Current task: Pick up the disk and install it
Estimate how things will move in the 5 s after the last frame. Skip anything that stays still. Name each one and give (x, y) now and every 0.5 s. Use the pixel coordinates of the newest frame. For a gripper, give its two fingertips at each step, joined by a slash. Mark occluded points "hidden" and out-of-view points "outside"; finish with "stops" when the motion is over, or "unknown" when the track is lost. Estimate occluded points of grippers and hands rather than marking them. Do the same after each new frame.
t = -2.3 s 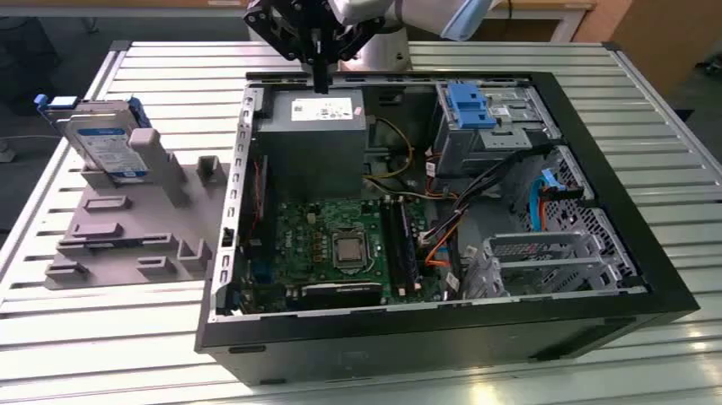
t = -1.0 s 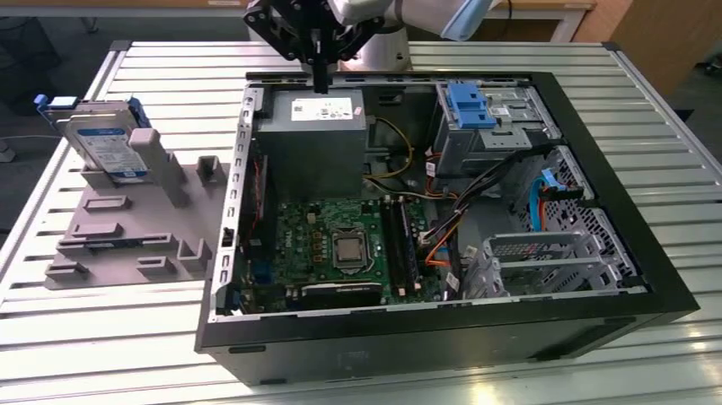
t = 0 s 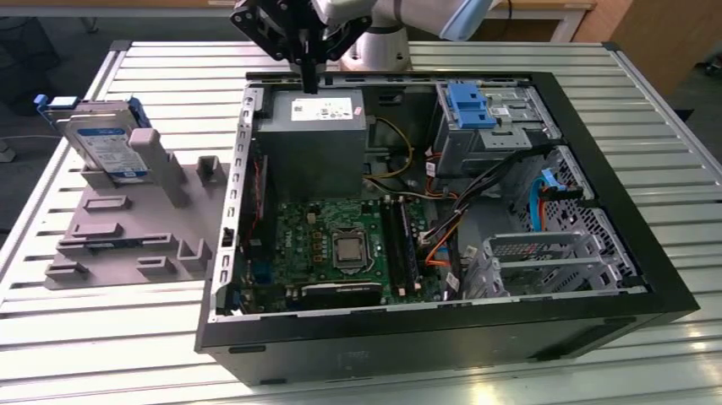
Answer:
gripper: (315, 91)/(314, 91) (311, 91)/(310, 91) (308, 91)/(307, 91) (306, 91)/(305, 91) (303, 91)/(302, 91) (301, 92)/(300, 92) stops

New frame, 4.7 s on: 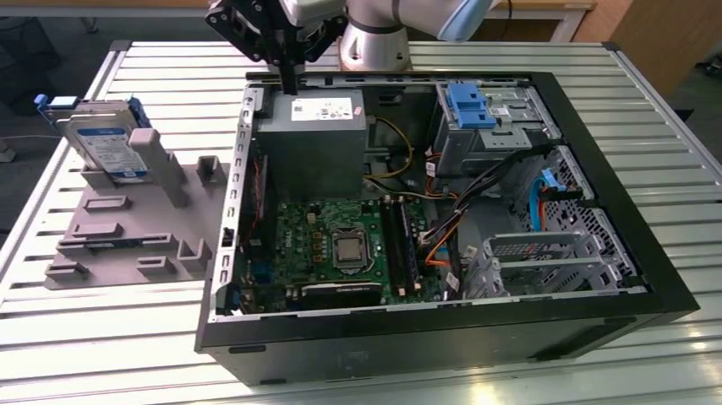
gripper: (296, 92)/(295, 92) (295, 92)/(294, 92) (294, 92)/(293, 92) (293, 92)/(293, 92) (292, 92)/(292, 92) (292, 92)/(291, 92) (290, 92)/(290, 92) (286, 93)/(285, 93) (278, 92)/(278, 92) stops

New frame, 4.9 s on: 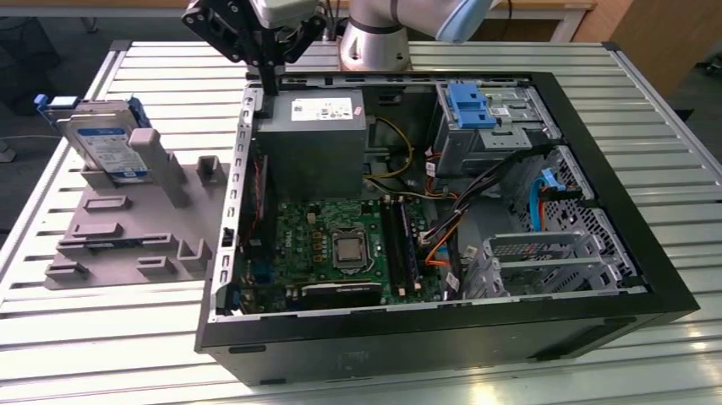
gripper: (277, 93)/(277, 93) (272, 93)/(272, 93) (268, 93)/(267, 93) (266, 93)/(265, 93) (265, 93)/(265, 93) (264, 94)/(264, 94) (263, 94)/(263, 94) (262, 95)/(262, 95) stops

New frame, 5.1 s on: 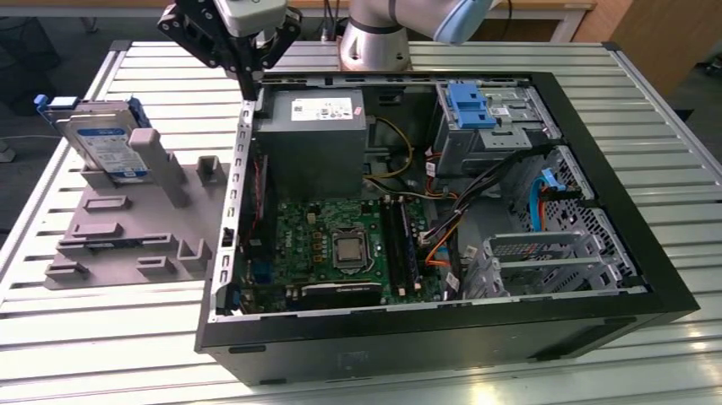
gripper: (257, 97)/(257, 97) (256, 98)/(256, 98) (251, 98)/(251, 98) (242, 97)/(242, 97) (241, 97)/(241, 97) (240, 97)/(240, 97) (238, 97)/(237, 97) (236, 97)/(235, 97) (234, 96)/(233, 96) stops

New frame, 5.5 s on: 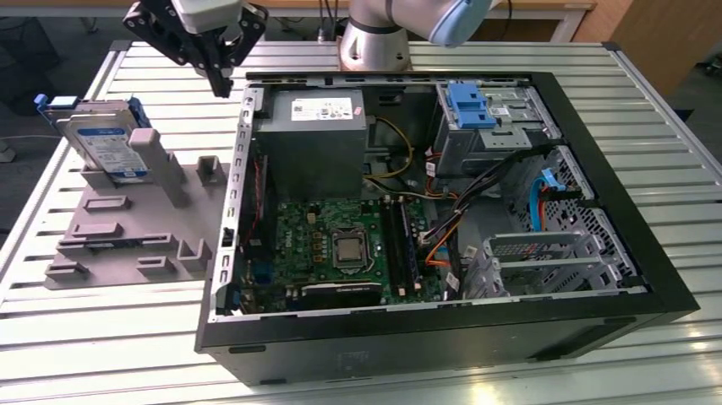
gripper: (229, 94)/(228, 94) (227, 93)/(227, 93) (223, 91)/(222, 91) (217, 89)/(217, 89) (212, 87)/(212, 87) (207, 85)/(207, 85) (203, 85)/(202, 85) (196, 84)/(196, 84) (189, 83)/(188, 83) (181, 83)/(180, 83) (172, 83)/(171, 83)

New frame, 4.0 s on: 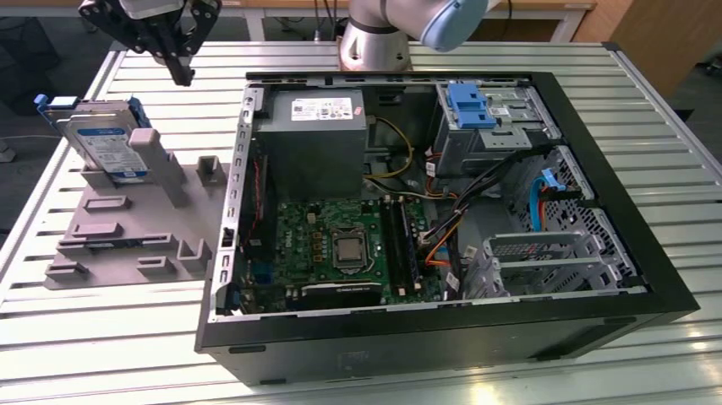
gripper: (189, 83)/(188, 83) (181, 83)/(180, 83) (172, 83)/(171, 83) (165, 83)/(165, 83) (159, 84)/(158, 84) (152, 84)/(151, 84) (144, 84)/(143, 84) (141, 84)/(141, 84) (140, 84)/(140, 84) (137, 84)/(136, 84) (129, 84)/(128, 84)

